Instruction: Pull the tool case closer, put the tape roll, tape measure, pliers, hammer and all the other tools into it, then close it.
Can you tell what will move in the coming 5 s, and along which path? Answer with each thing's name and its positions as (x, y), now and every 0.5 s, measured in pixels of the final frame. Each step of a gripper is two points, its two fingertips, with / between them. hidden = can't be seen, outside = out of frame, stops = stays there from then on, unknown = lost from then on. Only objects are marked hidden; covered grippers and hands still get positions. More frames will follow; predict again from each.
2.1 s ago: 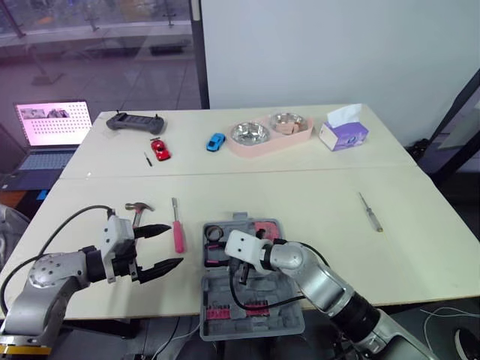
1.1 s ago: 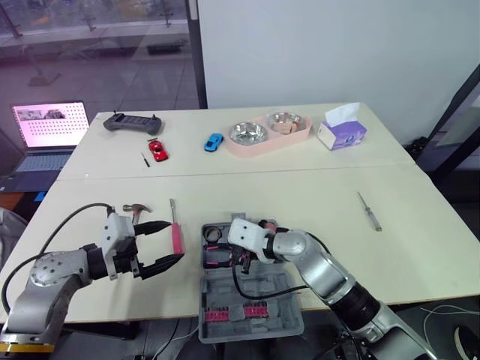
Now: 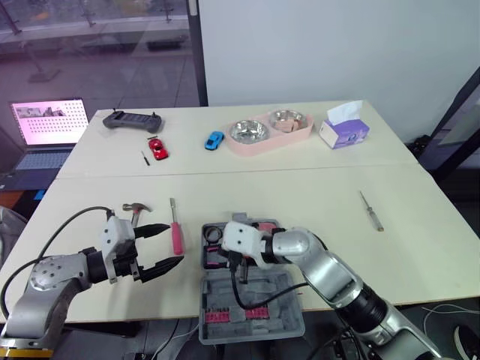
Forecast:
grey tool case: (250, 280) (250, 280) (250, 280) (250, 280) (250, 280) (255, 277) (253, 258) (259, 243) (253, 242) stops
pink and black pliers: (241, 255) (241, 255) (241, 255) (241, 254) (242, 252) (248, 250) (245, 236) (251, 222) stops
left gripper: (171, 227)/(185, 256) (171, 224)/(185, 255) (172, 229)/(185, 260) (187, 245)/(196, 264) (202, 259)/(206, 267) (215, 263)/(217, 265) (215, 247)/(217, 250) (221, 235)/(223, 237) (217, 232)/(219, 234) (214, 232)/(217, 234) (206, 220)/(208, 223)
right gripper: (219, 250)/(220, 254) (221, 262)/(222, 265) (231, 260)/(232, 263) (254, 260)/(255, 263) (277, 260)/(278, 263) (287, 258)/(288, 261) (282, 240)/(283, 243) (283, 226)/(284, 229) (281, 225)/(281, 228) (286, 226)/(286, 229) (311, 222)/(311, 225)

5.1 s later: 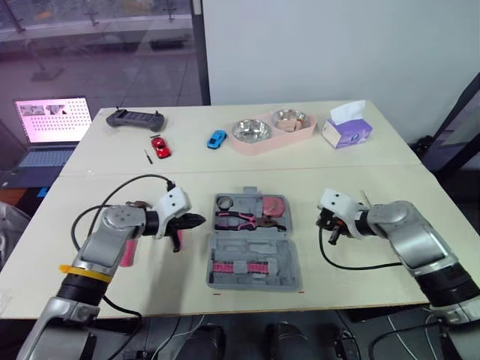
clear tester screwdriver: (372, 214) (372, 214) (372, 214) (372, 214) (372, 214) (372, 214) (372, 214) (371, 212) (367, 208) (347, 219) (325, 246)
left gripper: (205, 218)/(206, 220) (179, 222)/(180, 225) (153, 227)/(155, 229) (90, 242)/(105, 251) (54, 253)/(79, 269) (129, 248)/(145, 277) (191, 243)/(200, 283) (198, 236)/(208, 280) (204, 232)/(213, 278) (203, 233)/(211, 277) (200, 233)/(207, 275)
right gripper: (316, 221)/(317, 224) (328, 226)/(329, 229) (341, 230)/(341, 233) (397, 236)/(383, 247) (436, 237)/(411, 254) (403, 222)/(385, 233) (377, 210)/(365, 215) (374, 210)/(366, 214) (368, 208)/(362, 211) (348, 222)/(341, 226) (327, 252)/(318, 256)

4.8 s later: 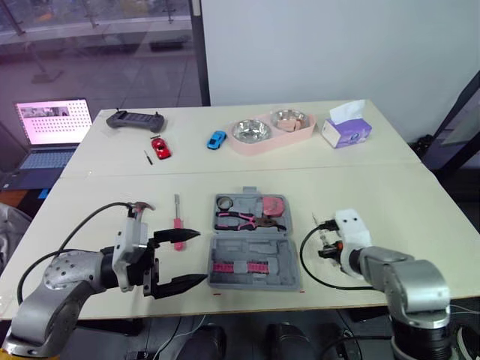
clear tester screwdriver: (325, 241) (323, 252) (325, 253) (319, 248) (321, 248) (322, 245) (321, 239) (319, 234) stops
left gripper: (200, 233)/(208, 276) (200, 232)/(206, 274) (195, 227)/(203, 268) (197, 222)/(203, 262) (197, 222)/(204, 261) (198, 222)/(206, 261) (202, 225)/(208, 264) (204, 226)/(210, 265) (201, 221)/(208, 261) (200, 217)/(209, 255) (200, 215)/(209, 254)
right gripper: (328, 250)/(319, 254) (326, 256)/(318, 259) (346, 184)/(323, 209) (327, 232)/(305, 232) (325, 237)/(313, 239) (323, 238)/(317, 241) (321, 234)/(316, 237) (320, 231)/(314, 236) (325, 236)/(308, 244) (326, 238)/(302, 246) (319, 237)/(315, 240)

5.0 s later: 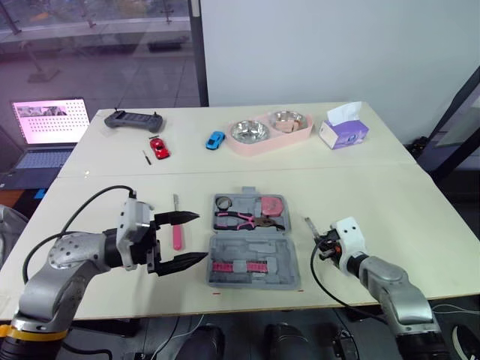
clear tester screwdriver: (317, 236) (299, 218) (260, 228) (236, 235) (235, 237) (235, 238) stops
left gripper: (200, 215)/(209, 254) (187, 209)/(197, 244) (180, 220)/(187, 256) (176, 226)/(182, 263) (176, 225)/(183, 262) (178, 224)/(186, 260) (181, 225)/(189, 261) (183, 226)/(192, 261) (182, 226)/(192, 259) (181, 223)/(191, 257) (180, 220)/(190, 254)
right gripper: (319, 237)/(315, 240) (305, 220)/(301, 223) (265, 229)/(263, 232) (241, 235)/(240, 238) (241, 236)/(240, 240) (239, 235)/(239, 240) (239, 235)/(238, 240) (236, 237)/(236, 241) (231, 237)/(230, 241) stops

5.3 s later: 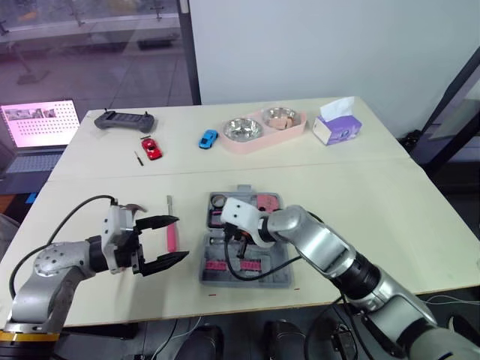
left gripper: (179, 218)/(189, 252) (177, 219)/(187, 253) (163, 221)/(174, 254) (132, 227)/(147, 256) (100, 236)/(117, 262) (66, 245)/(86, 269) (67, 249)/(89, 271) (96, 234)/(127, 239) (114, 226)/(144, 223) (119, 222)/(145, 219) (125, 217)/(147, 215)
right gripper: (230, 238)/(230, 241) (235, 239)/(235, 242) (255, 234)/(253, 239) (304, 222)/(298, 233) (342, 230)/(329, 246) (376, 244)/(356, 264) (382, 234)/(355, 254) (311, 198)/(291, 225) (286, 193)/(269, 225) (288, 195)/(271, 225) (290, 196)/(272, 226)

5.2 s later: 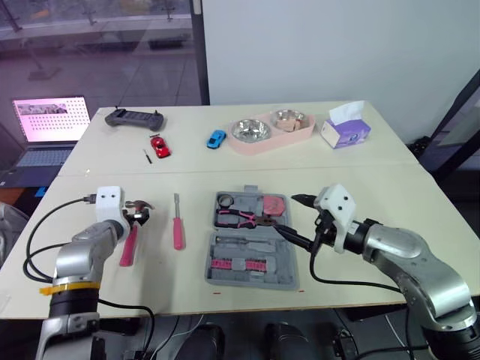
pink-handled hammer: (132, 233) (132, 233) (130, 232) (131, 222) (153, 214) (209, 234) (242, 246) (250, 250) stops
left gripper: (127, 215)/(147, 214) (131, 217)/(143, 216) (132, 217)/(140, 216) (137, 206)/(144, 207) (170, 197)/(174, 199) (231, 226)/(232, 230) (263, 245)/(262, 250) (270, 249)/(268, 255) stops
right gripper: (291, 196)/(273, 226) (294, 196)/(274, 224) (296, 196)/(275, 223) (299, 196)/(276, 223) (308, 196)/(285, 221) (310, 205)/(299, 239) (311, 213)/(307, 252) (311, 214)/(306, 251) (310, 216)/(304, 253) (310, 218)/(304, 255) (311, 220)/(304, 256)

